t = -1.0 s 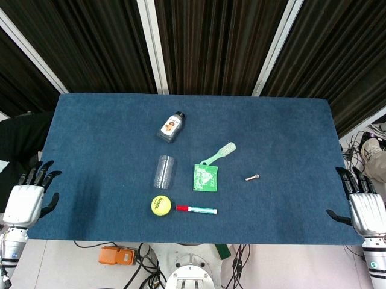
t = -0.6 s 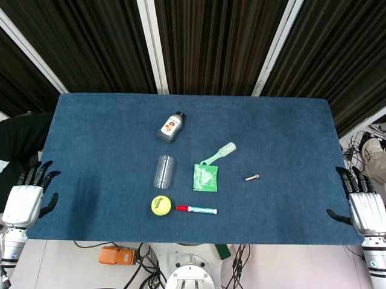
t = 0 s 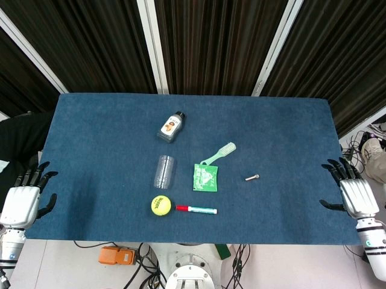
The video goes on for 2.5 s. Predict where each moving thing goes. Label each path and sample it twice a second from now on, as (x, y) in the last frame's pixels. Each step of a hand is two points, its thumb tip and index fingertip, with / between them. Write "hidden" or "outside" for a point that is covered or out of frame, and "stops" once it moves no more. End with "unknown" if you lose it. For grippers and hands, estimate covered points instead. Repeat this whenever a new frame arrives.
right robot hand: (320, 201)/(322, 166) (283, 178)/(279, 159) (258, 178)/(255, 167) (254, 179)/(252, 171) (251, 178)/(250, 173) (250, 178)/(250, 173)

